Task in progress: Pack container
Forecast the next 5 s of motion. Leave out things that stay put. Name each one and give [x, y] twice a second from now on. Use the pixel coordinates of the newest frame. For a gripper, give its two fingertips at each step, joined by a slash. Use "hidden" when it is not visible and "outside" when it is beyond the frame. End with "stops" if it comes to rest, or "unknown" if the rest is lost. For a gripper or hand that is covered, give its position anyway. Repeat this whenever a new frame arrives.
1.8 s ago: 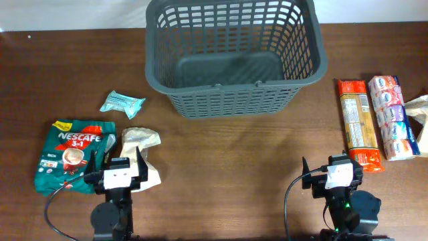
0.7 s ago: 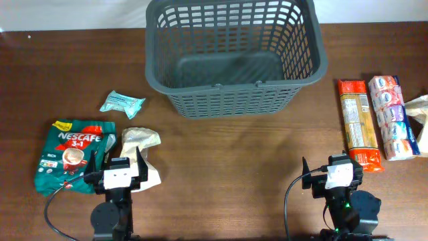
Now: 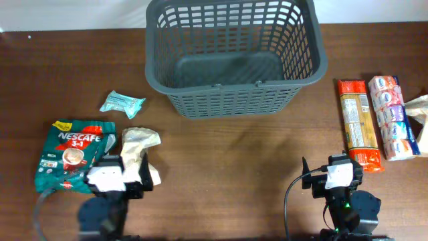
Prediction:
green Nescafe coffee bag: [75, 157] [75, 157] [75, 157] [75, 157] [75, 157] [75, 154] [73, 143] [72, 132] [71, 119] [75, 59] [165, 29]
robot's left gripper: [106, 156]/[144, 154] [77, 105]/[123, 110] [59, 133]/[98, 134] [77, 161]/[109, 159] [71, 152]/[105, 153] [70, 156]/[102, 156] [80, 158]/[81, 158] [87, 151]/[87, 151] [75, 126]/[75, 126] [86, 68]/[86, 68] [182, 5]/[182, 5]

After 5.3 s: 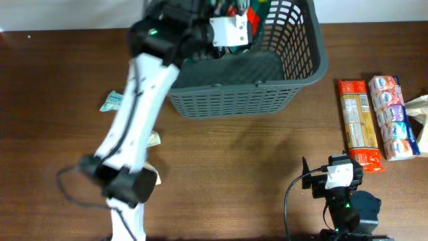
green Nescafe coffee bag: [231, 25] [234, 45] [237, 64] [239, 72] stops
beige paper pouch: [135, 161] [135, 161] [135, 161] [135, 161] [135, 161] [135, 161] [136, 164] [125, 153] [77, 58] [181, 36] [215, 48]
robot's left gripper: [223, 32]/[223, 32] [227, 53]/[227, 59] [203, 3]/[218, 27] [94, 63]/[116, 66] [109, 147]/[142, 146] [114, 159]/[145, 157] [131, 160]/[137, 160] [121, 149]/[125, 149] [68, 42]/[76, 42] [180, 9]/[184, 16] [214, 46]/[215, 51]

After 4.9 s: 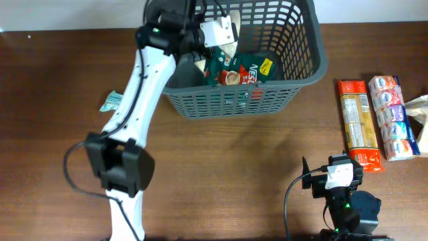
beige paper pouch: [215, 45] [214, 62] [203, 66] stops
small teal packet: [123, 104] [123, 104] [123, 104] [123, 104] [123, 104] [123, 104] [124, 105] [126, 107] [96, 86] [167, 39] [241, 36]
robot's left gripper: [213, 35]/[215, 40] [216, 52]/[220, 65] [189, 19]/[206, 41] [90, 55]/[119, 65] [112, 100]/[143, 101] [105, 115]/[120, 95] [115, 115]/[120, 96] [123, 109]/[125, 105] [99, 86]/[104, 79] [114, 8]/[121, 12] [240, 19]/[243, 27]

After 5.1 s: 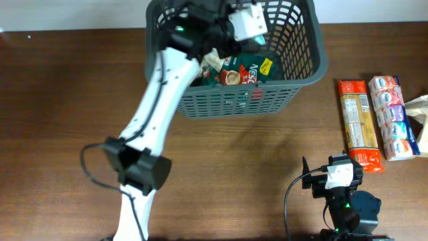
small teal packet: [251, 40] [274, 70] [279, 76] stops
orange spaghetti pack: [359, 125] [359, 125] [359, 125] [359, 125] [359, 125] [359, 125] [359, 125] [359, 125] [359, 124] [368, 105] [335, 59]
robot's left gripper: [246, 26]/[248, 33] [265, 53]/[268, 68] [262, 31]/[270, 49] [139, 26]/[165, 40] [68, 35]/[122, 49] stops
robot's right gripper: [305, 158]/[341, 152] [305, 158]/[341, 152] [305, 158]/[341, 152] [305, 158]/[341, 152] [304, 167]/[340, 159] [316, 146]/[355, 134] [347, 112]/[385, 117] [359, 115]/[393, 122] [347, 128]/[375, 133] [356, 124]/[358, 125] [396, 30]/[399, 31]

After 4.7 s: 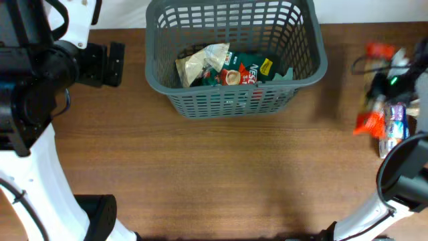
orange spaghetti pack: [375, 89] [299, 33] [231, 23] [229, 54] [240, 54] stops
multicolour tissue multipack: [393, 117] hidden [393, 117] [393, 117] [393, 117] [393, 117] [393, 117] [390, 118] [388, 97] [330, 46] [231, 33]
robot's right gripper: [373, 92]/[375, 92] [327, 16]/[330, 14] [240, 25]/[240, 22] [232, 52]/[238, 31] outside outside [388, 102]/[418, 108] [378, 117]/[399, 121] [379, 108]/[382, 109] [340, 4]/[345, 2] [230, 40]/[231, 35]

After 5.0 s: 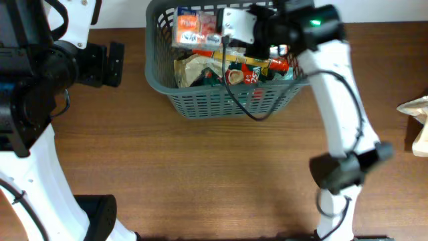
multicolour tissue multipack: [231, 33] [227, 62] [228, 78] stops
beige paper pouch: [421, 125] [421, 125] [421, 125] [421, 125] [421, 125] [421, 125] [422, 123] [419, 104] [384, 71] [312, 56] [239, 40]
robot's right gripper: [230, 40]/[231, 35] [227, 68]/[229, 54] outside outside outside outside [424, 129]/outside [426, 124]/[426, 124] outside [268, 0]/[268, 0] [254, 34]/[254, 34]

